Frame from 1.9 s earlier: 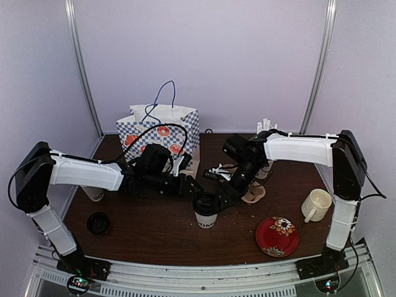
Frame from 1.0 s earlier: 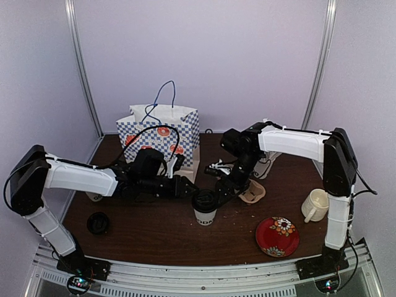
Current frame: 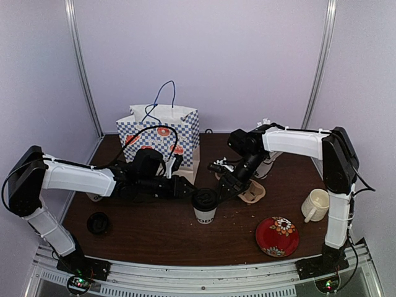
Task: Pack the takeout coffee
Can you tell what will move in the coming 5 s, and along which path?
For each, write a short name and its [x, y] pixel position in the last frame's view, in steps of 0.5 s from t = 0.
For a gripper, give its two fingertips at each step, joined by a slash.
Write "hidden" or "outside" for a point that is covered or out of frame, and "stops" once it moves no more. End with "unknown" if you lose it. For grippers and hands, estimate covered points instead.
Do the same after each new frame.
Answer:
robot's left gripper: [189, 193]/[197, 192] [188, 193]/[196, 192] [183, 190]/[194, 189] [175, 167]/[191, 176] [186, 169]/[200, 189] [195, 185]/[206, 208] [199, 184]/[210, 205] [199, 187]/[210, 206] [199, 187]/[210, 206] [186, 151]/[202, 172] [145, 149]/[167, 158]
robot's right gripper: [218, 202]/[228, 199] [219, 201]/[229, 197] [217, 193]/[225, 188] [238, 155]/[244, 147] [283, 127]/[293, 124] [283, 129]/[293, 129] [283, 131]/[292, 131] [282, 130]/[291, 130] [282, 131]/[291, 131] [267, 141]/[275, 134] [226, 189]/[227, 167]

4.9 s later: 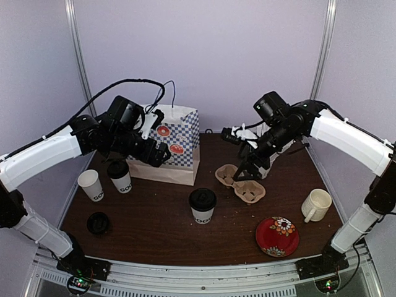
white coffee cup with black lid: [202, 205] [202, 205] [202, 205] [202, 206] [203, 207] [215, 201] [252, 192] [289, 185] [295, 183] stops
robot's left gripper: [148, 146]/[170, 156] [136, 147]/[160, 155] [134, 149]/[157, 157] [134, 150]/[157, 157] [134, 151]/[157, 159] [134, 151]/[157, 159] [134, 150]/[157, 158] [134, 148]/[158, 156] [134, 148]/[158, 156] [130, 130]/[154, 137] [106, 97]/[126, 95]
robot's right gripper: [234, 180]/[237, 159] [206, 207]/[205, 184] [203, 209]/[203, 187] [202, 208]/[203, 186] [203, 208]/[204, 190] [213, 200]/[214, 182] [255, 190]/[259, 173] [292, 181]/[300, 167] [294, 177]/[303, 167] [293, 175]/[304, 164] [297, 160]/[310, 149]

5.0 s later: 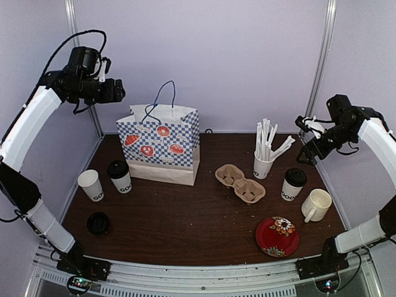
white coffee cup with black lid: [120, 176] [120, 176] [120, 176] [120, 176] [117, 178] [114, 181] stops
blue checkered paper bag: [161, 144] [161, 144] [163, 144] [167, 144] [168, 147] [167, 150] [168, 153] [169, 180] [184, 181] [183, 183] [182, 185]
robot's left gripper: [106, 97]/[126, 95] [125, 118]/[141, 118] [137, 118]/[137, 118] [141, 102]/[141, 102] [147, 116]/[147, 116] [143, 125]/[143, 125] [145, 122]/[145, 122] [150, 123]/[150, 123] [163, 134]/[164, 134] [147, 126]/[157, 124] [125, 127]/[137, 128]
robot's right gripper: [297, 160]/[310, 149] [294, 168]/[307, 157] [294, 167]/[306, 157] [295, 164]/[308, 154] [295, 158]/[308, 149] [296, 155]/[309, 145] [295, 155]/[307, 145] [286, 157]/[298, 148] [267, 179]/[274, 167] [254, 188]/[259, 181] [249, 193]/[253, 186]

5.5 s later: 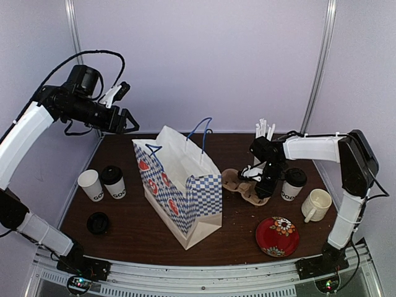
robot's left gripper: [126, 127]/[139, 128] [126, 130]/[139, 132] [125, 130]/[137, 132] [124, 131]/[137, 133] [124, 133]/[137, 134] [125, 134]/[137, 135] [125, 134]/[137, 135] [125, 134]/[137, 136] [125, 135]/[137, 137] [127, 123]/[138, 128] [163, 104]/[167, 115]
robot's right gripper: [261, 198]/[263, 192] [261, 194]/[263, 188] [247, 189]/[250, 181] [244, 191]/[247, 183] [243, 193]/[246, 186] [243, 192]/[245, 185] [243, 191]/[245, 183] [244, 193]/[246, 185] [243, 192]/[246, 185] [244, 186]/[246, 180] [248, 186]/[250, 180]

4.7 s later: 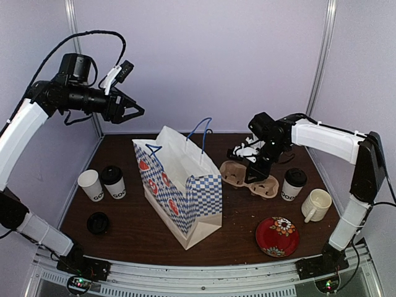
blue checkered paper bag: [181, 186] [181, 186] [182, 186] [181, 183] [181, 163] [176, 159] [182, 161] [189, 173] [191, 177] [190, 177] [188, 178]
brown cardboard cup carrier: [249, 179] [252, 186] [255, 188] [258, 181] [259, 141] [230, 133] [198, 121] [192, 126] [194, 141] [194, 164] [185, 163]
robot's left gripper: [136, 105]/[144, 113] [190, 121]/[192, 137] [197, 135]/[198, 141] [199, 129]/[199, 129] [184, 113]/[184, 113] [177, 107]/[177, 107] [182, 110]/[182, 110] [192, 115]/[192, 115] [192, 125]/[192, 125] [194, 130]/[194, 130] [194, 132]/[194, 132]
robot's right gripper: [247, 182]/[249, 176] [251, 188]/[253, 182] [254, 191]/[255, 185] [258, 185]/[259, 178] [262, 148]/[263, 140] [238, 135]/[237, 126] [204, 128]/[203, 116] [195, 132]/[194, 120] [199, 149]/[197, 138] [199, 169]/[196, 158] [190, 166]/[188, 155]

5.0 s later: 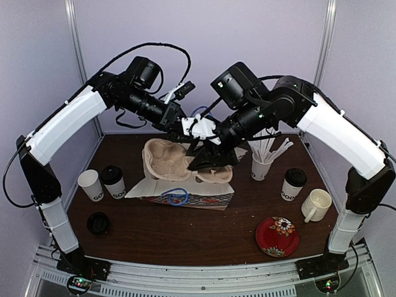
blue checkered paper bag: [187, 178] [189, 184] [188, 182] [188, 181] [187, 180] [187, 181] [187, 182] [189, 186] [192, 194] [188, 191] [189, 191]
brown cardboard cup carrier: [186, 163] [183, 164] [186, 171] [189, 178] [191, 182] [191, 180] [190, 189] [196, 200] [198, 205] hidden hidden
robot's left gripper: [194, 132]/[194, 132] [193, 133]/[193, 133] [194, 133]/[194, 133] [194, 135]/[194, 135] [186, 133]/[191, 135] [151, 113]/[164, 121] [129, 123]/[143, 129] [130, 126]/[143, 131] [131, 127]/[144, 131] [132, 130]/[145, 133] [133, 131]/[145, 134]
robot's right gripper: [191, 167]/[189, 156] [187, 169]/[184, 158] [186, 169]/[183, 159] [189, 179]/[186, 170] [194, 185]/[191, 176] [191, 183]/[189, 174] [189, 191]/[187, 183] [199, 207]/[196, 199] [199, 205]/[196, 198] [195, 207]/[193, 199] [199, 215]/[195, 202]

